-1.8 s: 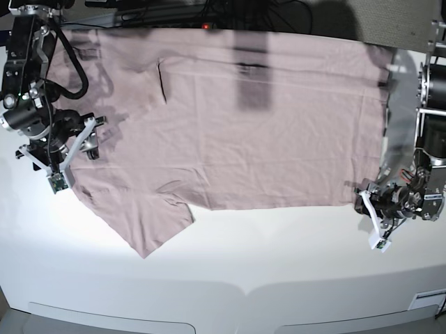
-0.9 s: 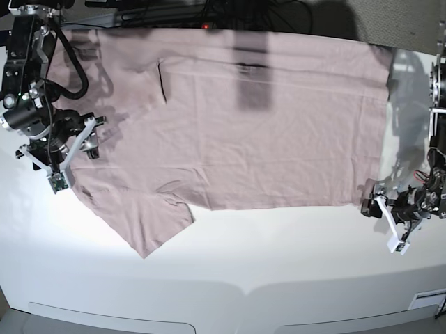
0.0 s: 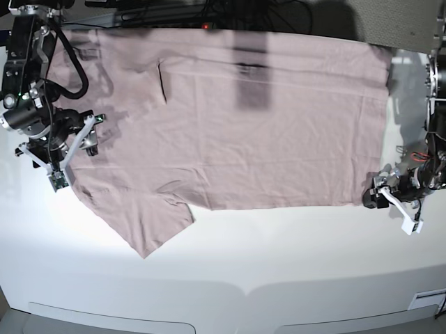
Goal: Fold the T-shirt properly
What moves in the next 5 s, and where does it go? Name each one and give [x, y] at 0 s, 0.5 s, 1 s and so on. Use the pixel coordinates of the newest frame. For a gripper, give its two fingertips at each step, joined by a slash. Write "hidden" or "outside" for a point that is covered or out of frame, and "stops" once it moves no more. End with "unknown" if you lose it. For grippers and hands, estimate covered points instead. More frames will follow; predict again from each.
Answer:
robot's left gripper: [380, 192]/[359, 191] [365, 189]/[346, 191] [359, 191]/[344, 195] [359, 200]/[358, 200] [355, 213]/[355, 213] stops
robot's right gripper: [93, 155]/[69, 166] [93, 155]/[69, 166] [93, 155]/[69, 166] [100, 180]/[74, 190] [89, 197]/[63, 203] [82, 218]/[55, 218] [63, 203]/[36, 204] [59, 203]/[33, 204] [66, 201]/[40, 201] [80, 186]/[57, 183] [90, 189]/[68, 186]

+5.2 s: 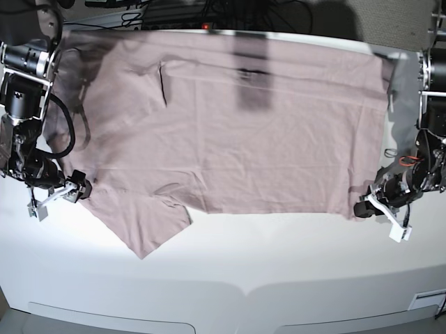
pink T-shirt: [213, 128] [213, 128] [213, 128] [213, 128] [213, 128] [213, 130] [213, 133] [212, 141] [207, 152] [202, 143] [200, 135]
robot's left gripper: [355, 212]/[354, 212] [355, 212]/[354, 212] [355, 212]/[354, 212] [355, 212]/[354, 212] [355, 212]/[354, 212] [356, 218]/[356, 218] [357, 214]/[356, 214] [357, 217]/[357, 216] [350, 226]/[349, 226] [363, 203]/[362, 203] [368, 188]/[367, 188]
robot's right gripper: [96, 193]/[75, 189] [83, 193]/[62, 188] [94, 178]/[72, 178] [99, 178]/[79, 176] [92, 174]/[90, 174] [91, 176]/[91, 176] [88, 186]/[87, 186] [83, 214]/[83, 213] [70, 215]/[70, 215] [61, 213]/[61, 213] [67, 196]/[66, 196]

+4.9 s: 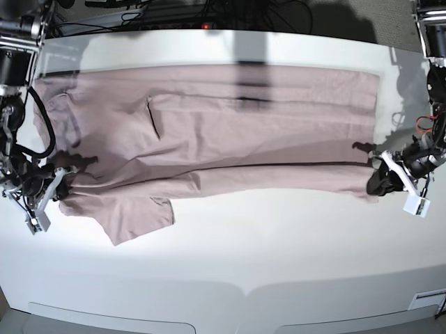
pink T-shirt: [200, 136] [199, 131] [198, 123] [197, 117] [197, 112] [197, 110] [197, 109] [197, 109] [197, 109] [197, 109] [200, 120]
robot's left gripper: [369, 189]/[368, 188] [365, 184]/[364, 183] [365, 183]/[364, 183] [372, 156]/[371, 155] [377, 142]/[376, 141] [376, 131]/[375, 131] [376, 129]/[375, 129] [382, 126]/[371, 119] [377, 146]/[365, 140] [347, 128]/[335, 124] [339, 127]/[330, 126]
robot's right gripper: [65, 198]/[64, 199] [54, 188]/[53, 189] [36, 171]/[35, 172] [37, 161]/[36, 161] [40, 134]/[39, 135] [36, 139]/[35, 139] [42, 115]/[41, 115] [45, 111]/[40, 114] [57, 114]/[44, 122] [80, 106]/[67, 111] [79, 102]/[68, 103]

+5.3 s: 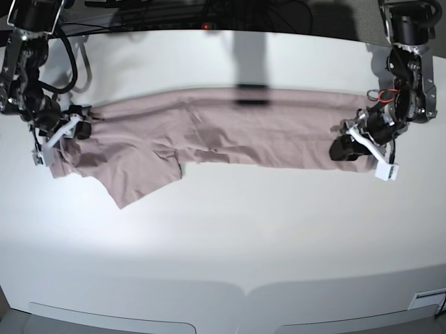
pink T-shirt: [203, 136] [205, 144] [207, 153] [208, 161] stops
robot's left gripper: [341, 142]/[332, 142] [347, 166]/[337, 166] [363, 170]/[354, 170] [380, 177]/[371, 178] [390, 182]/[369, 185] [398, 165]/[378, 165] [402, 171]/[383, 172] [395, 165]/[376, 165] [385, 158]/[368, 162] [358, 146]/[347, 152] [371, 155]/[360, 161]
robot's right gripper: [98, 121]/[87, 123] [100, 132]/[89, 133] [97, 131]/[86, 132] [97, 132]/[86, 133] [97, 132]/[86, 133] [92, 168]/[80, 172] [76, 190]/[62, 196] [78, 188]/[64, 194] stops

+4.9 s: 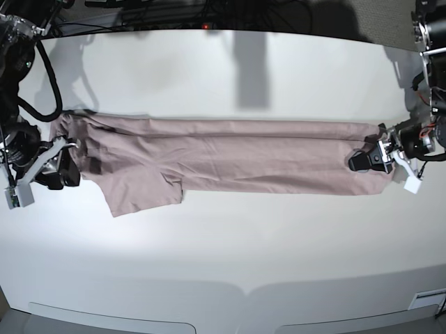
pink T-shirt: [209, 158] [208, 158] [208, 158] [208, 158] [202, 157] [190, 158] [179, 158] [172, 159] stops
robot's left gripper: [362, 151]/[351, 157] [381, 154]/[369, 161] [366, 154]/[354, 159] [359, 152]/[358, 153] [344, 164]/[343, 164] [299, 173]/[297, 173] [251, 175]/[250, 175] [243, 175]/[242, 175] [235, 185]/[224, 185] [229, 194]/[217, 192] [294, 198]/[279, 194]

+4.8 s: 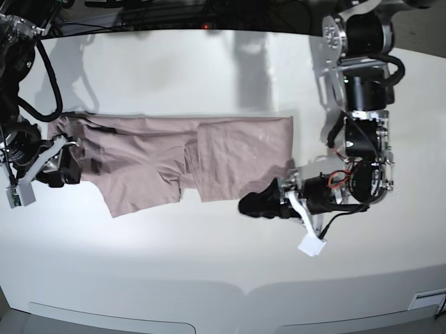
pink T-shirt: [172, 159] [172, 159] [172, 159] [172, 159] [172, 159] [172, 159] [173, 160] [174, 160] [175, 160] [181, 165] [197, 170]
robot's left gripper: [255, 209]/[243, 206] [322, 217]/[305, 212] [289, 238]/[270, 228] [255, 229]/[236, 214] [256, 229]/[237, 214] [256, 229]/[237, 214] [256, 229]/[237, 214] [251, 182]/[233, 169] [267, 160]/[248, 149] [270, 164]/[252, 153] [271, 164]/[252, 154]
robot's right gripper: [78, 184]/[64, 190] [58, 182]/[43, 186] [44, 179]/[24, 180] [48, 154]/[27, 149] [65, 153]/[47, 147] [75, 157]/[60, 150] [74, 152]/[67, 148] [73, 153]/[71, 152] [73, 153]/[71, 152] [75, 183]/[74, 182] [114, 198]/[113, 197]

